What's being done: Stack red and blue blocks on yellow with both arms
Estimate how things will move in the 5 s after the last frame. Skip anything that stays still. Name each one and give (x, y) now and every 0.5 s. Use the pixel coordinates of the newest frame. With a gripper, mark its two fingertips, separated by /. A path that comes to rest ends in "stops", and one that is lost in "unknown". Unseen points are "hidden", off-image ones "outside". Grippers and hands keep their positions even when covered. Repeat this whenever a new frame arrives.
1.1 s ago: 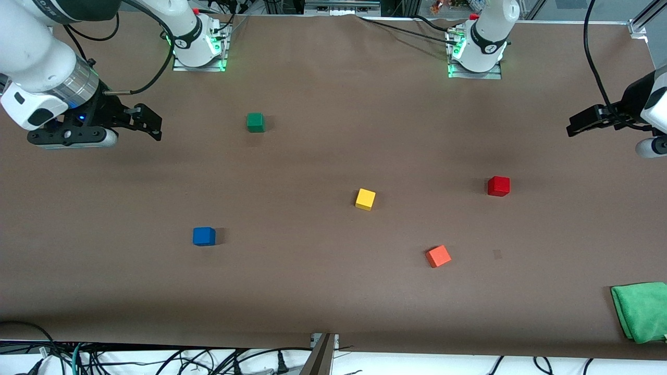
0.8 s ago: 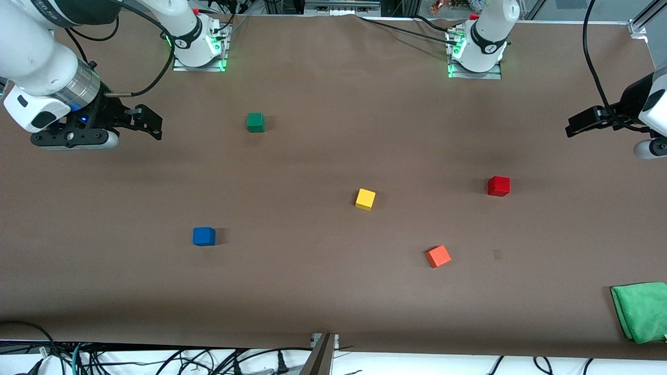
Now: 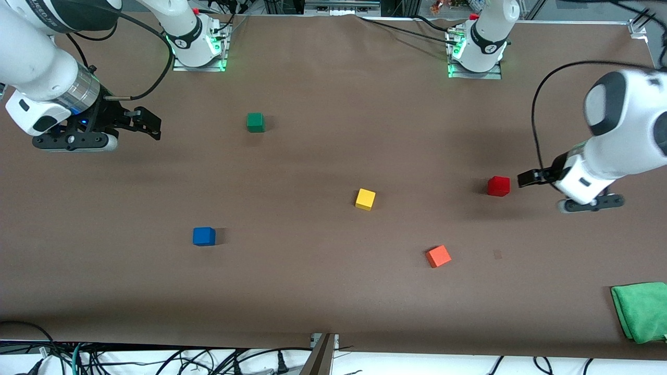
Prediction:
red block: (499, 186) (499, 186) (499, 187) (481, 190) (462, 194) (420, 189) (370, 179) (368, 186) (367, 193) stops
blue block: (204, 236) (204, 236) (204, 236) (204, 236) (204, 236) (204, 236) (204, 236) (204, 236) (204, 236) (196, 230) (200, 215)
robot's left gripper: (519, 184)/(552, 181) (499, 187)/(528, 188) (487, 185)/(514, 186) (492, 185)/(508, 187) (486, 194)/(503, 196) (397, 178)/(414, 182) (353, 175)/(370, 178) (355, 182)/(371, 185) (357, 191)/(374, 193) stops
robot's right gripper: (118, 137)/(157, 137) (120, 139)/(158, 138) (127, 145)/(165, 144) (132, 149)/(170, 148) (133, 149)/(171, 148) (148, 183)/(184, 182) (181, 229)/(210, 229) (179, 235)/(206, 235) (188, 237)/(211, 238) (194, 236)/(210, 236) (170, 211)/(191, 211)

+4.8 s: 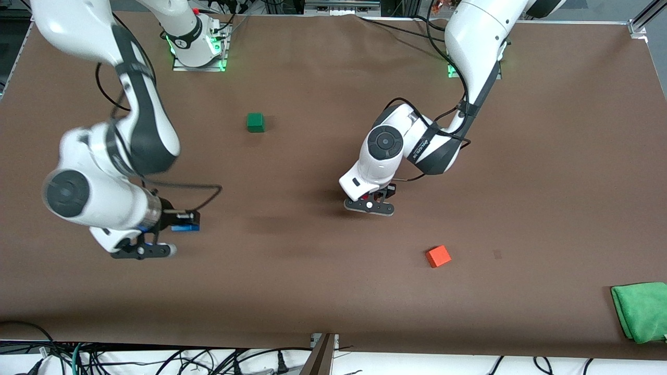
blue block: (185, 221) (223, 205) (256, 197) (304, 195) (352, 190) (368, 185) stops
robot's left gripper: (357, 194)/(374, 197) (359, 195)/(376, 197) (356, 189)/(386, 191) (433, 184)/(468, 179) (570, 143)/(611, 141) (564, 140)/(606, 139) stops
robot's right gripper: (176, 224)/(195, 223) (200, 200)/(221, 200) (249, 196)/(269, 199) (293, 194)/(312, 200) (346, 186)/(362, 193) (359, 182)/(376, 188) (359, 184)/(375, 190) (357, 184)/(377, 192) (350, 181)/(378, 192) (289, 176)/(324, 187) (176, 156)/(214, 164)

